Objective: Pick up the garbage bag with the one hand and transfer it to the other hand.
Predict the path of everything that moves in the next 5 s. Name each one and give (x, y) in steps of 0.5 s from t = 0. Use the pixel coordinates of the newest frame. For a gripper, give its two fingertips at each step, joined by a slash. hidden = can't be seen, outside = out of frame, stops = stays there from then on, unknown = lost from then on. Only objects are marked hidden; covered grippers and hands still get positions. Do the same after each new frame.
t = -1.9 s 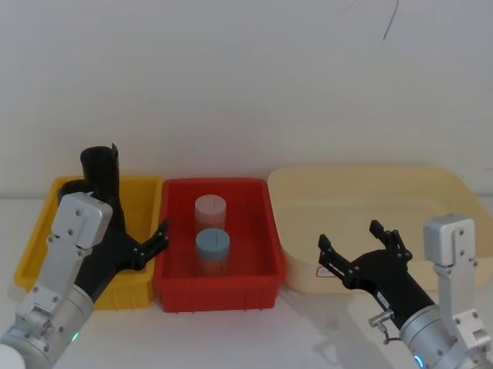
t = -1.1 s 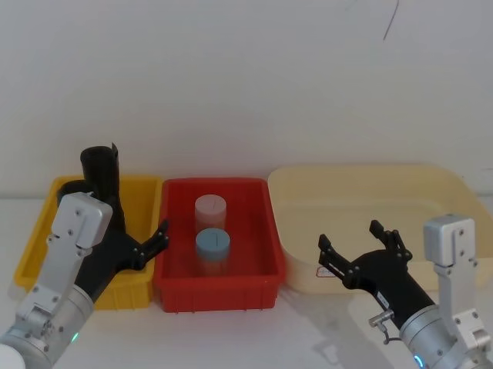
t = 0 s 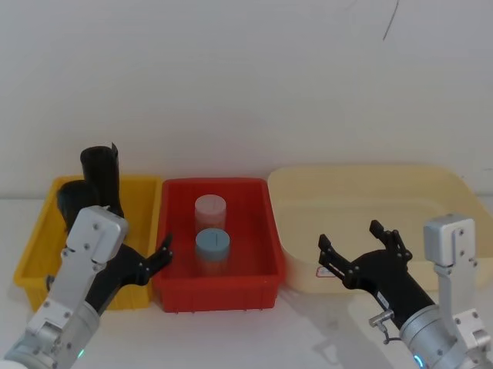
black garbage bag roll: (84, 228) (84, 228) (84, 228) (84, 228) (84, 228) (84, 228) (84, 228) (89, 225) (99, 202) (131, 166) (183, 147)
robot's left gripper: (121, 214)/(171, 241) (103, 225)/(155, 251) (73, 227)/(130, 247) (54, 228)/(111, 241) (55, 223)/(110, 234) (55, 214)/(109, 224) (67, 206)/(115, 216) (83, 203)/(112, 209) (90, 179)/(115, 186) (126, 138)/(149, 148) (182, 118)/(203, 131)

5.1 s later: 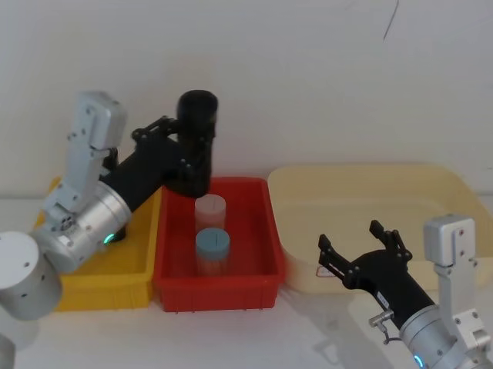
black garbage bag roll: (193, 144) (251, 147) (274, 152) (284, 157) (287, 160) (288, 161) (288, 161) (288, 161) (288, 161) (290, 160) (294, 158)
robot's left gripper: (195, 117)/(216, 130) (255, 120)/(273, 135) (284, 124)/(301, 139) (287, 130)/(304, 144) stops
robot's right gripper: (322, 241)/(370, 226) (322, 241)/(370, 226) (321, 240)/(370, 225) (318, 233)/(367, 219) (305, 229)/(354, 214) (292, 226)/(341, 209) (278, 218)/(327, 200) (265, 210)/(313, 191) (257, 199)/(305, 181) (261, 190)/(304, 174) (274, 181)/(301, 172)

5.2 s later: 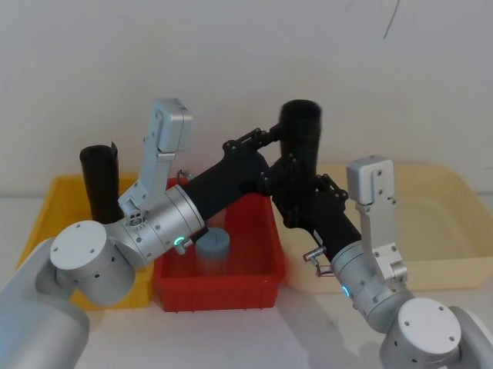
black garbage bag roll: (296, 157) (319, 160) (344, 159) (355, 166) (350, 184) (353, 187) stops
robot's left gripper: (288, 131)/(309, 148) (280, 125)/(316, 156) (279, 125)/(317, 156) (279, 125)/(317, 156) (277, 125)/(315, 156) (241, 126)/(283, 156) (192, 134)/(239, 161) (145, 145)/(195, 168) (125, 153)/(177, 175) (119, 155)/(171, 177) (118, 156)/(170, 177)
robot's right gripper: (276, 180)/(303, 171) (286, 172)/(313, 165) (315, 161)/(341, 157) (341, 160)/(372, 156) (354, 159)/(401, 151) (345, 157)/(393, 148) (319, 174)/(366, 160) (289, 199)/(333, 179) (259, 220)/(302, 195) (217, 239)/(258, 207) (193, 250)/(231, 216)

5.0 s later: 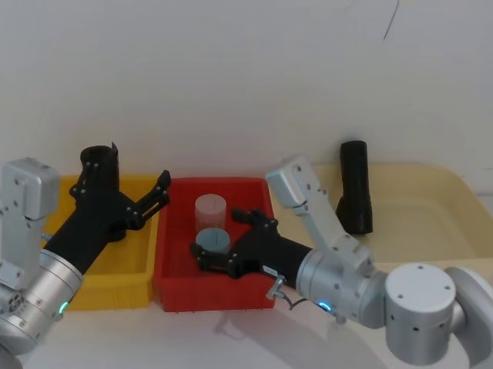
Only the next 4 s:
blue-lidded toothpick jar: (213, 252) (213, 252) (213, 252) (214, 252) (216, 250) (219, 248) (223, 237) (257, 190) (314, 170)
robot's right gripper: (193, 250)/(231, 216) (188, 251)/(225, 218) (191, 247)/(227, 215) (196, 250)/(231, 219) (201, 259)/(234, 227) (206, 256)/(229, 234) (208, 240)/(232, 220) (237, 186)/(263, 172) (306, 153)/(334, 144)

